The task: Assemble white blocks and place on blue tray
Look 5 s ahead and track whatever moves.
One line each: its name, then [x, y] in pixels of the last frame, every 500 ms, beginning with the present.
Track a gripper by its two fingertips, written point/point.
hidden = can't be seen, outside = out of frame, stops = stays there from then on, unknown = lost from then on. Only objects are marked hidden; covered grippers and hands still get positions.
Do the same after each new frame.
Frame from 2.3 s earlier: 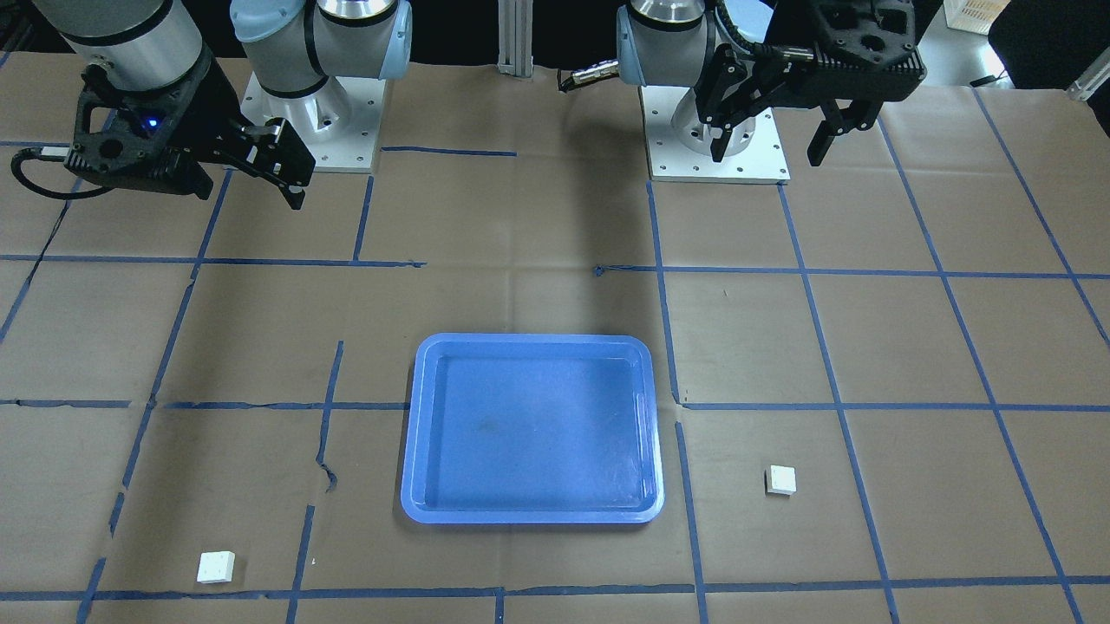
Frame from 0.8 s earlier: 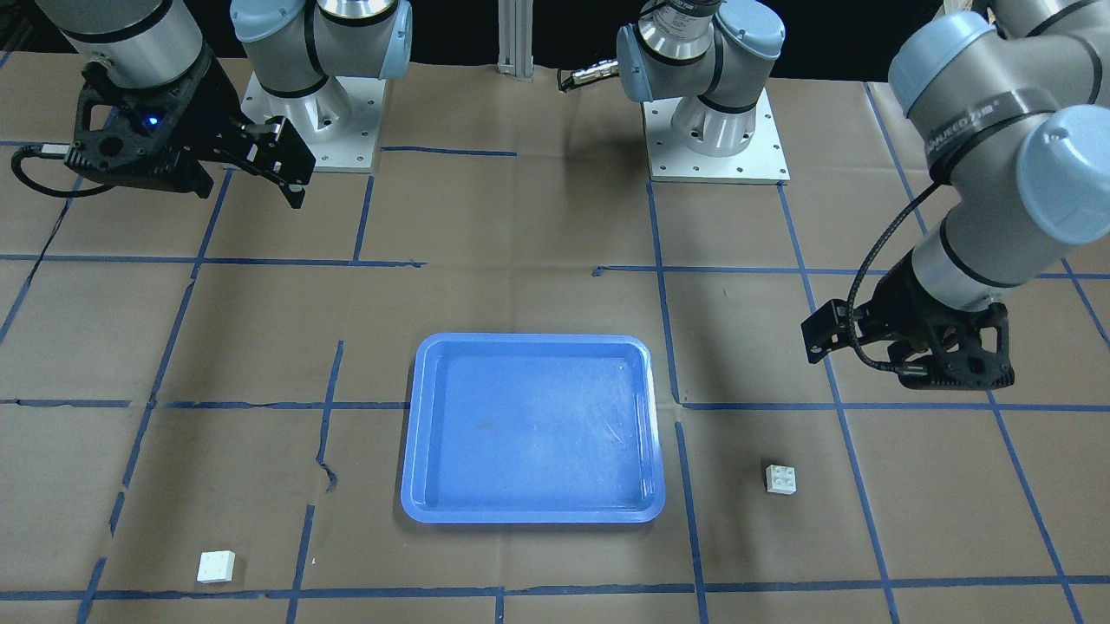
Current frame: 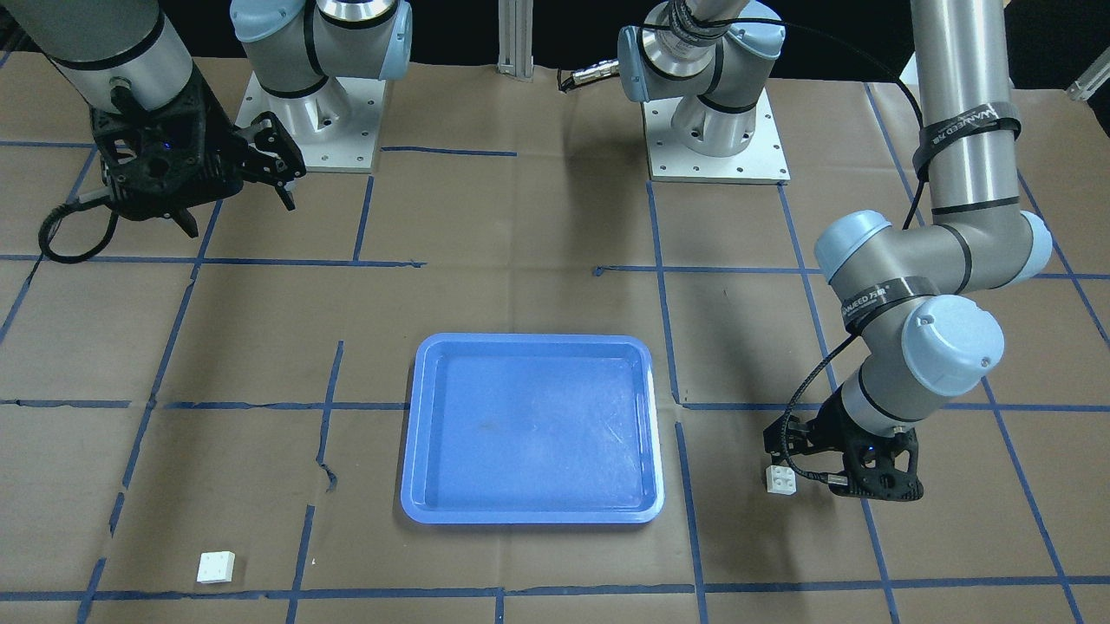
white block: [780, 480] [782, 481] [783, 482] [787, 483] [793, 485] [689, 452] [585, 419] [546, 406] stops
robot's left gripper: [841, 463]/[775, 457] [827, 475]/[765, 467] [816, 485]/[757, 476] [801, 487]/[759, 480] [792, 487]/[768, 483] [686, 465]/[662, 454] [567, 425]/[552, 406] [543, 416]/[538, 395] [540, 416]/[537, 395] [541, 415]/[538, 387] [546, 419]/[539, 364]
robot's right gripper: [289, 208]/[202, 232] [249, 248]/[183, 308] [154, 318]/[114, 401] [115, 408]/[87, 498] [117, 453]/[96, 540] [158, 504]/[136, 586] [195, 533]/[174, 612] [205, 532]/[187, 609] [218, 524]/[202, 595] [220, 534]/[208, 590] [218, 546]/[209, 587]

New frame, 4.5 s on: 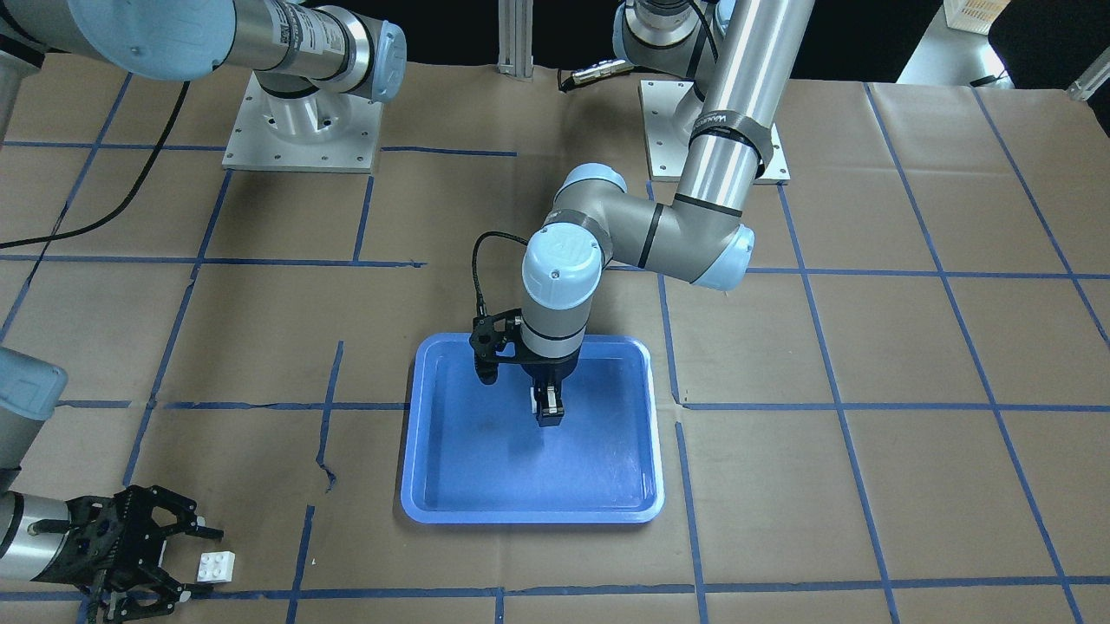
white block: [215, 567] [215, 567] [213, 568] [229, 565] [281, 553] [394, 518] [475, 478] [491, 429] [501, 408] [508, 402] [516, 399]
robot's left gripper: [541, 415]/[538, 387] [546, 419]/[539, 364] [581, 344]/[570, 284] [636, 255]/[617, 191] [665, 230]/[629, 168] [745, 215]/[671, 173] [817, 188]/[729, 168] [816, 189]/[731, 189] [811, 206]/[727, 209] [797, 212]/[714, 213] [792, 211]/[710, 211]
robot's right gripper: [220, 534]/[208, 590] [218, 546]/[209, 587] [213, 555]/[206, 586] [216, 555]/[209, 585] [282, 537]/[275, 568] [401, 505]/[395, 535] [487, 465]/[481, 489] [495, 413]/[490, 435] [500, 394]/[496, 416] [509, 391]/[505, 412] [516, 388]/[512, 409]

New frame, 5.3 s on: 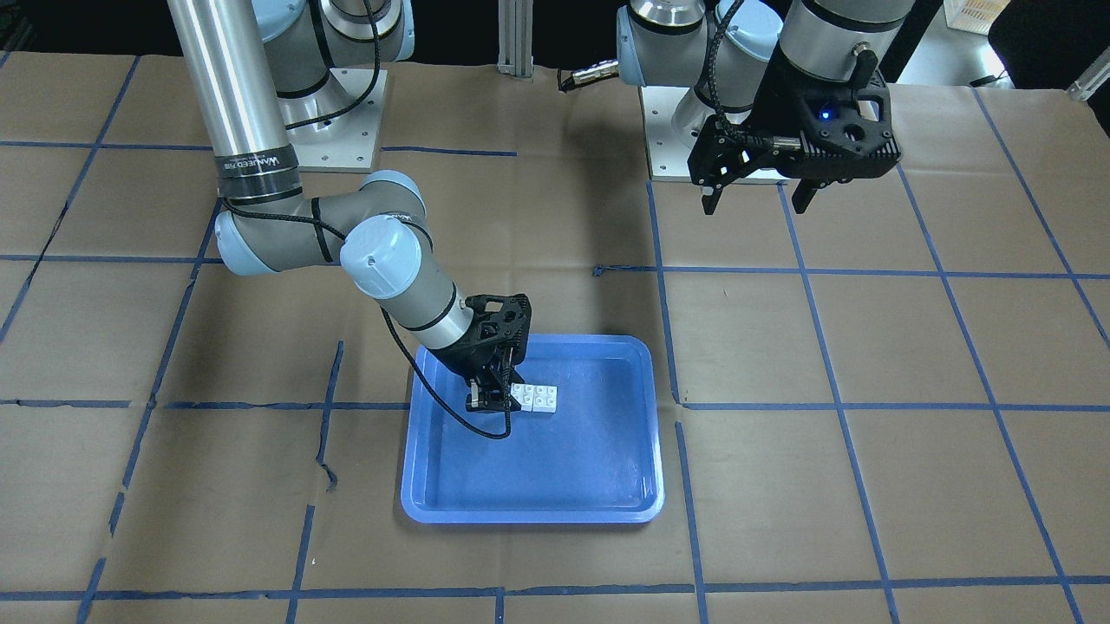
robot's right gripper: [520, 386]/[517, 407] [521, 385]/[518, 406] [520, 385]/[517, 406] [520, 386]/[517, 406] [521, 385]/[517, 408] [521, 383]/[517, 409] [519, 374]/[509, 426] [504, 380]/[479, 438] [427, 374]/[376, 433] [344, 321]/[266, 360] [324, 250]/[237, 259]

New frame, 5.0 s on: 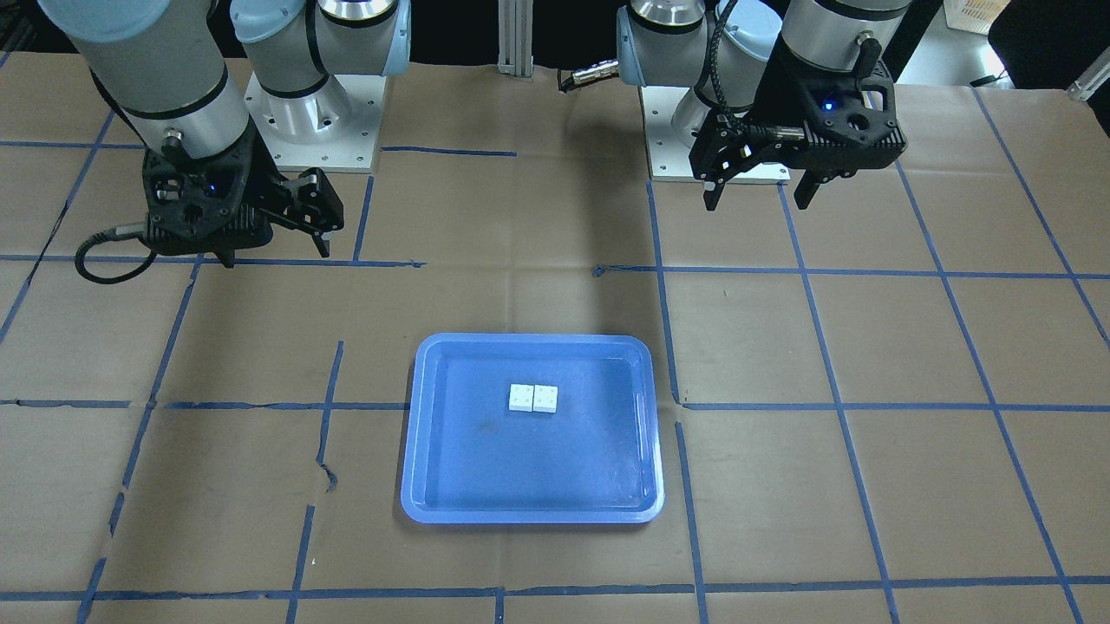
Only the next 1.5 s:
robot's right gripper: [324, 250]/[237, 259] [321, 197]/[235, 199] [304, 203]/[217, 203] [298, 204]/[211, 203]

